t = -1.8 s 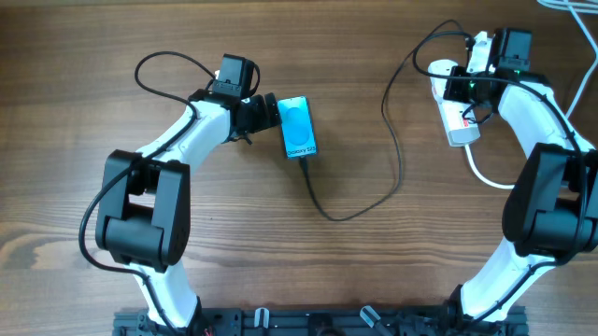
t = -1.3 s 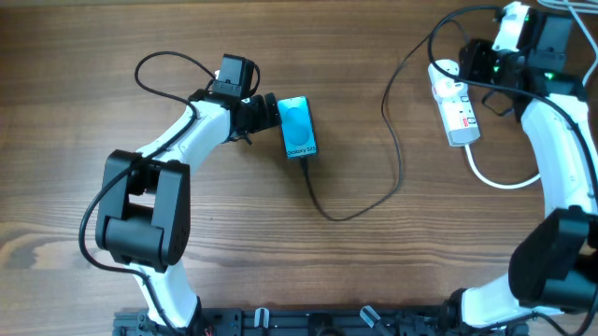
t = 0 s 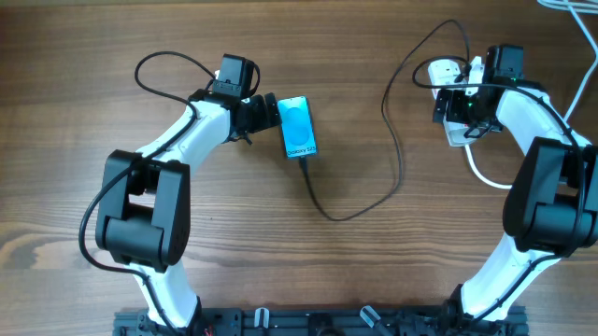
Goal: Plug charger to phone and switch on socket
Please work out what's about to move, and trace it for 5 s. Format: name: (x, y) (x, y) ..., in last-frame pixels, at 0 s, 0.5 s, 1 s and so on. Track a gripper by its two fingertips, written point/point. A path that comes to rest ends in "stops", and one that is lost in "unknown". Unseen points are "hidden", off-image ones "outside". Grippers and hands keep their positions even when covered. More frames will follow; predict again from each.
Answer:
robot's left gripper: (237, 128)/(275, 115) (237, 128)/(275, 115) (237, 128)/(275, 115) (237, 128)/(275, 115) (237, 128)/(275, 115) (237, 128)/(275, 116) (237, 129)/(275, 117) (227, 137)/(268, 123) (222, 150)/(265, 136) (222, 150)/(265, 136) (244, 142)/(291, 134)
robot's right gripper: (436, 112)/(476, 119) (459, 107)/(495, 123) (467, 84)/(500, 104) (466, 102)/(503, 118) (459, 111)/(498, 122) (452, 118)/(491, 123) (458, 99)/(497, 103) stops

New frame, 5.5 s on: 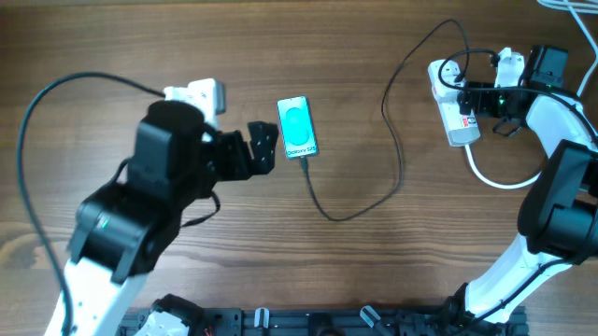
robot's left gripper: (222, 134)/(272, 129) (180, 128)/(230, 113) (173, 148)/(222, 130) (198, 226)/(235, 203) (208, 233)/(235, 206) (203, 205)/(236, 190) (201, 199)/(238, 193) (182, 181)/(225, 180) (165, 178)/(213, 178) stops

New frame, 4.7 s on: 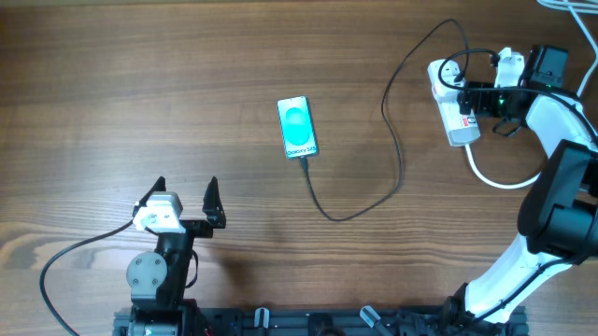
robot's right gripper: (458, 98)/(498, 101) (458, 98)/(498, 101) (458, 98)/(498, 101) (472, 76)/(516, 78) (500, 35)/(559, 31) (374, 52)/(426, 23) (359, 61)/(412, 24) (366, 133)/(408, 99) (366, 186)/(401, 155) (357, 189)/(394, 165) (363, 208)/(399, 184)

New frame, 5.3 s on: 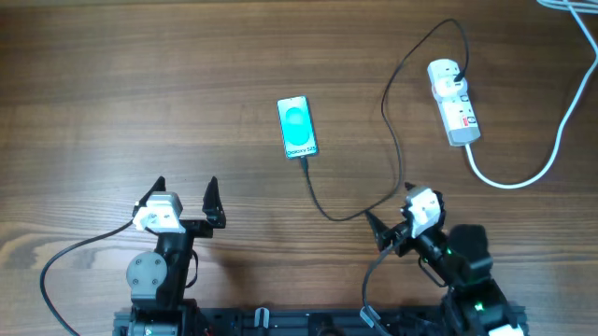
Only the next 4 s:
robot's right gripper: (367, 210)/(405, 185) (373, 203)/(416, 174) stops

